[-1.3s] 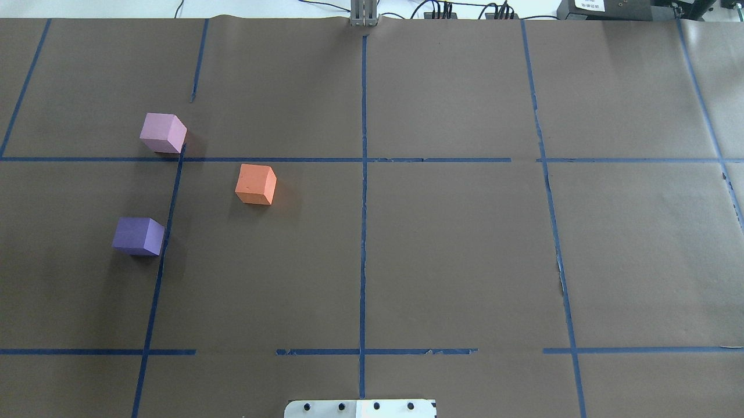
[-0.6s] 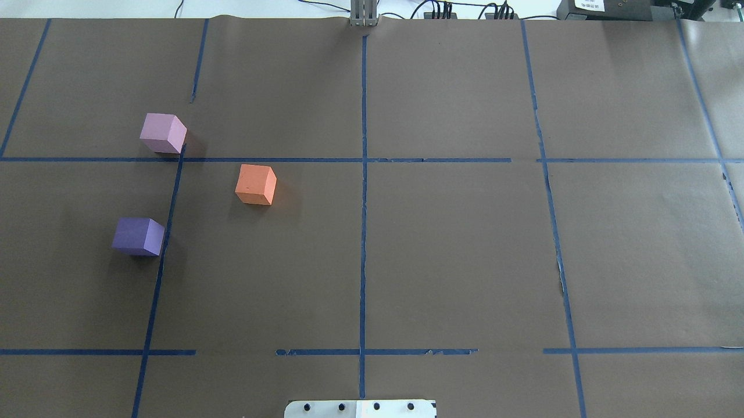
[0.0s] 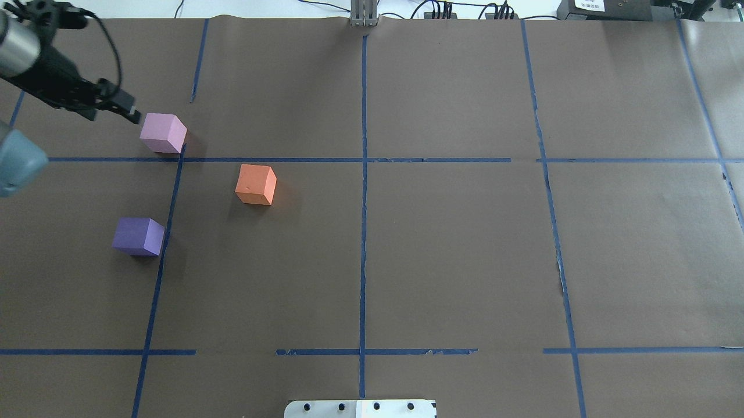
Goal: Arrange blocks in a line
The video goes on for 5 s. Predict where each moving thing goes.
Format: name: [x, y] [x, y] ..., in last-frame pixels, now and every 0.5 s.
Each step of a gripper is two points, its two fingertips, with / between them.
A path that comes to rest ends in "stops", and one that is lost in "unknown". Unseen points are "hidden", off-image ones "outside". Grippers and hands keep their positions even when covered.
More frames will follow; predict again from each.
orange block: [256, 185] [256, 185] [256, 185] [257, 185] [230, 180] [168, 172] [156, 179] [145, 187] stops
robot's left gripper: [93, 118]/[133, 123] [216, 151]/[259, 152] [237, 169]/[279, 170] [241, 191]/[281, 193] [233, 185]/[258, 185] [150, 184]/[175, 184] [136, 192]/[160, 194] [126, 190]/[165, 194] [95, 158]/[140, 163] outside/[3, 136] outside

